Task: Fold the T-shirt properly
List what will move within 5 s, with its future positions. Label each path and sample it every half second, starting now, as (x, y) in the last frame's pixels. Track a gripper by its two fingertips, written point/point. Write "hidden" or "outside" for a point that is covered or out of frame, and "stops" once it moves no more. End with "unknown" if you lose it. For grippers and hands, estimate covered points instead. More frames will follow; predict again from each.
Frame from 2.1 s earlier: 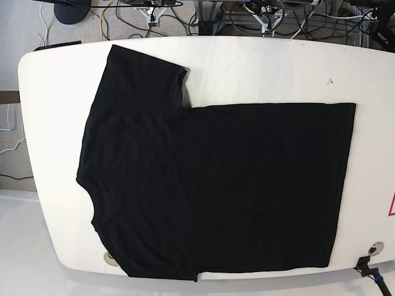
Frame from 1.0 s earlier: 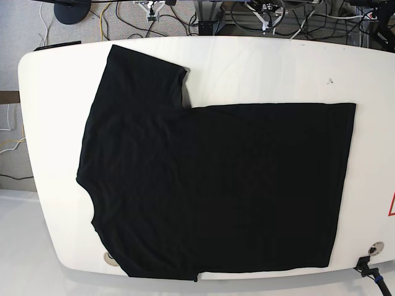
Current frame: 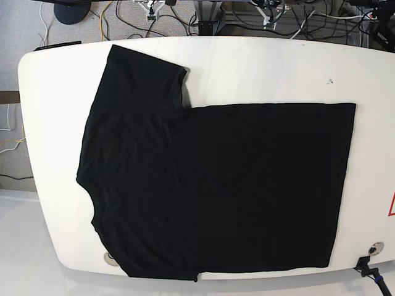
robot's left gripper: (264, 8)/(264, 8) (262, 8)/(262, 8) (263, 9)/(263, 9) (266, 6)/(266, 6) (298, 12)/(298, 12) outside (316, 11)/(315, 11) (326, 51)/(326, 50) (326, 77)/(315, 71) (349, 99)/(336, 92) (365, 108)/(353, 103)
robot's right gripper: outside outside (163, 0)/(162, 0) outside outside outside outside (85, 44)/(84, 45) (77, 76)/(74, 76) (103, 72)/(83, 74) (108, 77)/(88, 79)

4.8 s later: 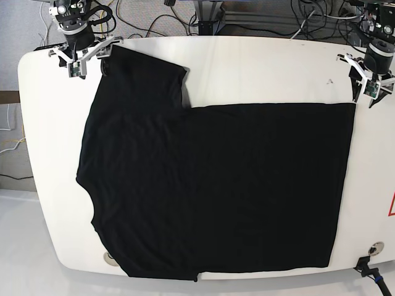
black T-shirt: (206, 178) (206, 178) (206, 178) (206, 178) (206, 178) (206, 178) (206, 178) (206, 178) (206, 178) (210, 172) (209, 163)
robot's left gripper: (366, 109)/(354, 103) (374, 127)/(355, 121) (374, 138)/(358, 135) (361, 126)/(347, 123) (359, 121)/(345, 119) (354, 122)/(341, 119) (348, 120)/(348, 120) (346, 121)/(346, 121) (346, 120)/(345, 120) (351, 109)/(351, 109) (369, 100)/(369, 100)
robot's right gripper: (104, 77)/(84, 79) (107, 85)/(88, 87) (108, 91)/(89, 93) (108, 91)/(89, 93) (109, 91)/(91, 92) (109, 89)/(90, 90) (110, 87)/(91, 88) (119, 93)/(102, 95) (118, 92)/(110, 93) (107, 85)/(107, 85) (82, 66)/(82, 66)

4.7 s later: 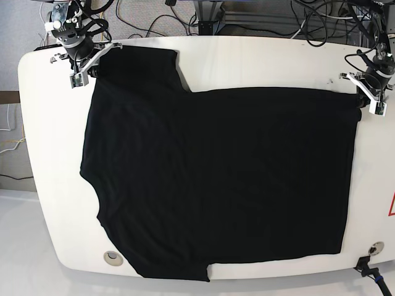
black T-shirt: (211, 169) (208, 159) (204, 150) (201, 142) stops
robot's left gripper: (360, 109)/(359, 109) (373, 99)/(373, 99) (379, 86)/(367, 85) (370, 77)/(358, 76) (370, 81)/(351, 76) (353, 53)/(332, 49) (338, 47)/(318, 42) (339, 59)/(318, 54) (329, 59)/(309, 53) (321, 55)/(311, 53) (316, 53)/(316, 53)
robot's right gripper: (96, 79)/(96, 79) (78, 63)/(77, 64) (77, 69)/(77, 69) (80, 77)/(80, 77) (75, 75)/(74, 75) (75, 75)/(75, 75) (75, 77)/(74, 77) stops

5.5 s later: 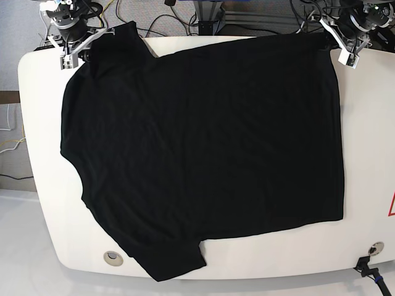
black T-shirt: (202, 139) (201, 147) (201, 159) (204, 173) (206, 176) stops
robot's left gripper: (321, 52)/(321, 52) (330, 85)/(329, 85) (342, 133)/(342, 133) (336, 149)/(336, 149) (333, 153)/(333, 153) (357, 148)/(339, 150) (367, 150)/(336, 138) (370, 128)/(340, 115) (371, 133)/(342, 123) (362, 124)/(335, 117) (361, 127)/(334, 120)
robot's right gripper: (88, 64)/(87, 64) (101, 63)/(101, 63) (92, 100)/(91, 100) (83, 145)/(83, 145) (90, 154)/(89, 154) (85, 158)/(62, 156) (83, 124)/(56, 124) (90, 118)/(65, 116) (87, 113)/(80, 112) (87, 112)/(85, 112) (87, 112)/(85, 112)

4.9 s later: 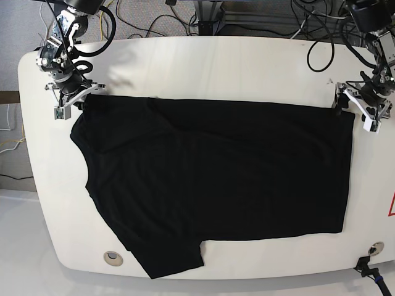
black T-shirt: (209, 175) (209, 175) (210, 163) (213, 147) (214, 139) (215, 131) stops
robot's left gripper: (362, 124)/(335, 117) (352, 129)/(342, 127) (347, 126)/(346, 126) (350, 90)/(349, 90) (350, 69)/(350, 69) (368, 77)/(348, 69) (378, 128)/(355, 120) (359, 182)/(339, 177) (355, 179)/(337, 178) (365, 180)/(347, 180) (368, 177)/(349, 176)
robot's right gripper: (87, 112)/(85, 112) (87, 112)/(85, 112) (93, 109)/(91, 108) (90, 77)/(88, 77) (90, 62)/(88, 62) (99, 65)/(75, 68) (92, 102)/(67, 105) (102, 166)/(79, 166) (112, 201)/(92, 197) (124, 196)/(105, 191) (132, 195)/(122, 193)

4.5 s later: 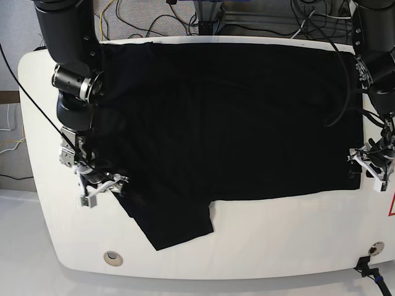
black T-shirt: (215, 129) (215, 129) (214, 128) (214, 128) (214, 128) (216, 131) (218, 117) (215, 101) (209, 89) (208, 87) (209, 98)
robot's left gripper: (365, 180)/(347, 180) (368, 177)/(349, 176) (367, 171)/(349, 173) (357, 172)/(338, 173) (344, 173)/(343, 173) (354, 184)/(353, 184) (356, 165)/(355, 165) (362, 139)/(361, 139) (354, 96)/(354, 96) (375, 106)/(351, 94) (349, 103)/(325, 91)
robot's right gripper: (124, 196)/(105, 191) (132, 195)/(122, 193) (125, 188)/(124, 188) (124, 188)/(123, 188) (124, 188)/(123, 188) (110, 199)/(109, 199) (99, 168)/(97, 168) (102, 137)/(100, 137) (107, 108)/(106, 108) (103, 107)/(74, 112) (125, 93)/(100, 101)

